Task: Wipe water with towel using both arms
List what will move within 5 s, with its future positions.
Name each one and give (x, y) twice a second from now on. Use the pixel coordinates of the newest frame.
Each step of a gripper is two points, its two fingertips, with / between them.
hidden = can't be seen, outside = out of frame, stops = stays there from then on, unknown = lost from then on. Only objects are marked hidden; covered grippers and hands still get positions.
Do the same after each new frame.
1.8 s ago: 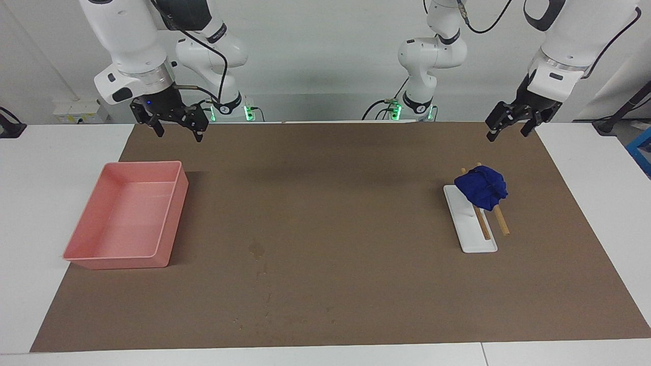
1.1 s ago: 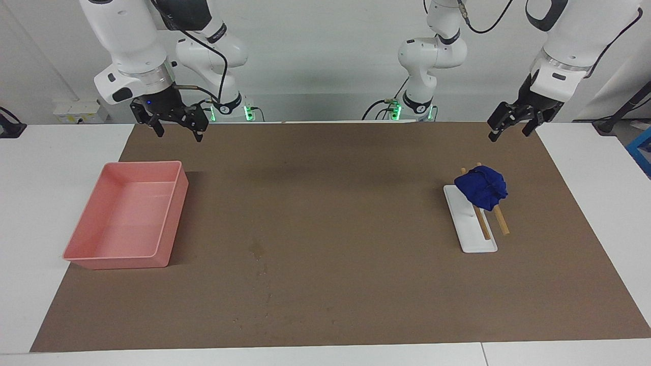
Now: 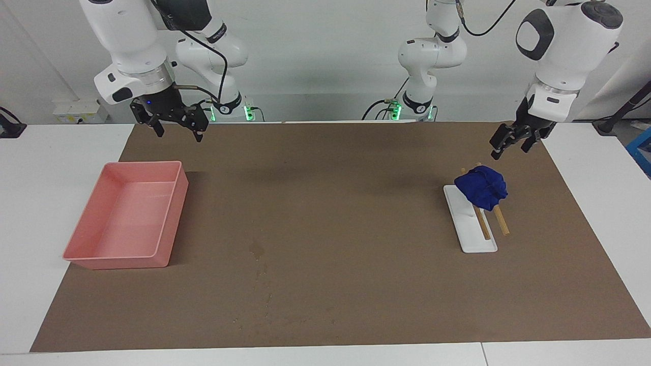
blue towel: (482, 187) (482, 187) (481, 187) (480, 186) (481, 183) (477, 177) (450, 175) (409, 173) (377, 172) (360, 172) (356, 171)
robot's left gripper: (497, 157)/(525, 150) (495, 180)/(519, 172) (491, 193)/(512, 183) (491, 194)/(507, 184) (491, 189)/(497, 185) (494, 178)/(498, 175) (470, 175)/(472, 171) (422, 172)/(422, 167) (394, 170)/(392, 166) (373, 165)/(370, 161) (368, 165)/(366, 160)
robot's right gripper: (163, 134)/(199, 138) (163, 134)/(199, 138) (163, 134)/(199, 138) (163, 134)/(199, 138) (163, 134)/(199, 138) (163, 134)/(199, 138) (163, 134)/(199, 138) (163, 134)/(199, 138) (163, 134)/(199, 138) (173, 132)/(206, 139) (246, 138)/(263, 153)

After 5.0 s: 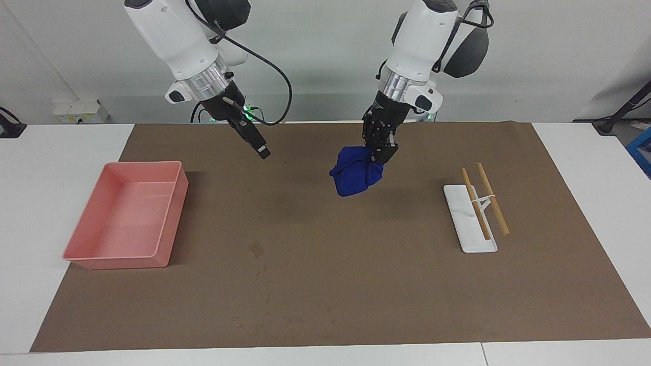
blue towel: (356, 171) (350, 170) (335, 163) (324, 161) (303, 189) (263, 246) (249, 285) (261, 289) (261, 272) (261, 255) (257, 235)
robot's left gripper: (368, 165)/(366, 160) (361, 162)/(358, 157) (335, 150)/(332, 147) (337, 152)/(333, 147) (382, 169)/(360, 151) (500, 193)/(458, 176) (499, 193)/(458, 177) (489, 187)/(466, 165) (484, 183)/(471, 159) stops
robot's right gripper: (249, 140)/(265, 155) (300, 153)/(305, 172) (323, 162)/(326, 176) (324, 168)/(325, 173) (305, 189)/(304, 193) (253, 262)/(253, 266) (242, 300)/(243, 304) (258, 298)/(259, 302) (260, 288)/(261, 292) (259, 268)/(261, 272) (254, 238)/(256, 242)

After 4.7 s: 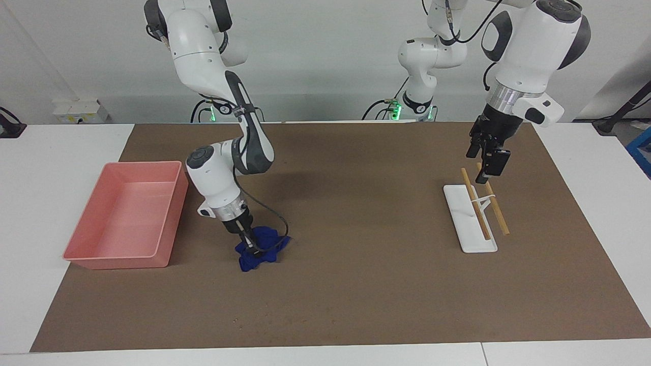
blue towel: (260, 247) (254, 224) (247, 200) (222, 186) (175, 182) (130, 179) (137, 188) (145, 194) (151, 198) stops
robot's left gripper: (482, 181)/(472, 158) (481, 181)/(472, 157) (481, 181)/(472, 157) (480, 180)/(476, 156) (479, 179)/(476, 156) (479, 179)/(476, 156) (478, 178)/(479, 154) (478, 178)/(479, 154) (476, 176)/(481, 153) (485, 166)/(497, 147) (479, 159)/(502, 146)
robot's right gripper: (257, 253)/(259, 257) (252, 225)/(254, 228) (249, 199)/(251, 202) (209, 170)/(212, 174) (137, 158)/(140, 161) (125, 179)/(128, 181) (132, 187)/(139, 191) (136, 171)/(161, 178) (173, 156)/(205, 158) (172, 142)/(208, 144) (164, 137)/(201, 140)

